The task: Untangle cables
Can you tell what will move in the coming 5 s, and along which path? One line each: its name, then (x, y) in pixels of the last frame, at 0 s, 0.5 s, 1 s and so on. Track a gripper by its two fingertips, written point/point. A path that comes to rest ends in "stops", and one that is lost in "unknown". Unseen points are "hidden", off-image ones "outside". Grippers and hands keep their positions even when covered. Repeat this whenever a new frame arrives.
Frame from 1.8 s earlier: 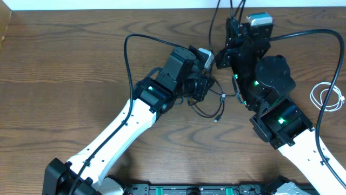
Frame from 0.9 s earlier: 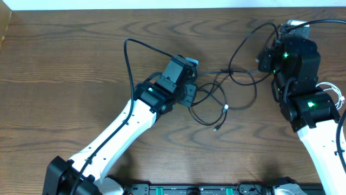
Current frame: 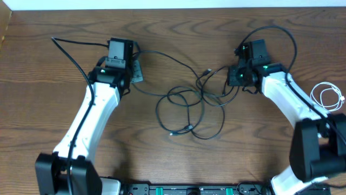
long black cable: (178, 100) (167, 105) (150, 106) (150, 108) stops
short black cable: (217, 87) (205, 89) stops
robot's left gripper: (127, 72)/(128, 71) (111, 89)/(112, 89) (79, 111)/(79, 110) (82, 113)/(89, 97) (104, 97)/(116, 82) (139, 89)/(155, 78) (146, 90)/(160, 82) (151, 87)/(155, 84) (148, 86)/(149, 85) (121, 89)/(122, 88) (128, 82)/(129, 82)
robot's right gripper: (230, 77)/(230, 77) (218, 86)/(218, 86) stops

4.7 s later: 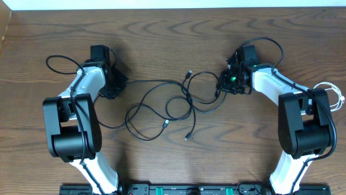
long black cable: (151, 109) (151, 109) (151, 109) (151, 109) (151, 109) (151, 109) (151, 109) (151, 109) (149, 109) (143, 109) (137, 112)
robot's left gripper: (123, 89)/(123, 89) (135, 83)/(144, 78) (152, 85)/(164, 78) (158, 88)/(167, 78) (158, 92)/(165, 83) (156, 90)/(161, 84) (158, 86)/(164, 76) (165, 88)/(171, 77) (165, 83)/(165, 82) (137, 87)/(138, 86) (103, 97)/(103, 96)

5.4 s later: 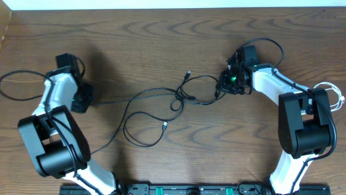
robot's left gripper: (84, 107)/(84, 106) (67, 121)/(68, 119) (77, 114)/(79, 106) (103, 85)/(113, 74) (144, 90)/(160, 79) (165, 96)/(180, 87) (172, 93)/(173, 92) (148, 71)/(149, 70) (111, 82)/(112, 82) (81, 99)/(81, 98) (54, 119)/(54, 118)

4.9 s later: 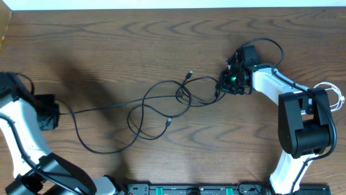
long black cable: (130, 115) (130, 118) (132, 120) (141, 117) (144, 116) (144, 116) (144, 116) (144, 116) (144, 116) (144, 114) (145, 113)
robot's left gripper: (58, 116)/(58, 115) (55, 127)/(55, 126) (60, 118)/(60, 99) (106, 95)/(118, 80) (108, 88)/(128, 75) (127, 88)/(144, 79) (153, 110)/(173, 109) (174, 117)/(191, 121) (187, 118)/(193, 120) (177, 114)/(177, 114) (166, 89)/(167, 89)

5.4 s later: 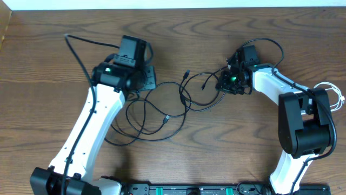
short black cable: (203, 89) (203, 89) (203, 89) (203, 89) (203, 89) (204, 89) (205, 89) (207, 87) (209, 85) (215, 78) (227, 63)
robot's left gripper: (145, 80)/(146, 80) (141, 85)/(153, 83) (170, 108)/(184, 112) (181, 117)/(194, 122) (191, 123)/(191, 123) (189, 103)/(190, 103) (170, 89)/(173, 89) (163, 96)/(178, 98) (150, 91)/(164, 89) (144, 85)/(145, 85) (144, 85)/(145, 85)
robot's right gripper: (217, 87)/(218, 87) (217, 87)/(218, 87) (217, 87)/(218, 87) (217, 87)/(218, 87) (217, 87)/(218, 87) (217, 87)/(218, 87) (217, 87)/(218, 87) (217, 87)/(218, 87) (222, 82)/(222, 82) (214, 74)/(214, 74) (225, 43)/(225, 43)

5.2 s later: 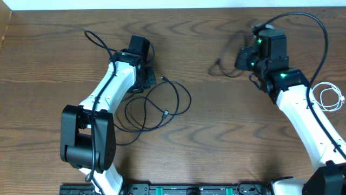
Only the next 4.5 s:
long black cable: (147, 111) (147, 111) (147, 111) (147, 111) (147, 111) (147, 111) (147, 111) (150, 111) (158, 113) (165, 114)
short black cable: (231, 57) (273, 67) (287, 72) (295, 76) (300, 81) stops
robot's left gripper: (144, 85)/(145, 85) (143, 85)/(144, 85) (143, 85)/(144, 85) (143, 85)/(144, 85) (143, 85)/(144, 85) (143, 85)/(144, 85) (109, 77)/(110, 77) (112, 103)/(113, 103) (139, 107)/(139, 106) (160, 101)/(161, 101)
robot's right gripper: (244, 51)/(244, 51) (292, 61)/(292, 61) (315, 75)/(319, 78) (297, 80)/(316, 98) (306, 75)/(328, 96) (252, 76)/(252, 76) (175, 79)/(190, 78) (137, 104)/(156, 98) (151, 99)/(168, 97) (163, 88)/(180, 89)

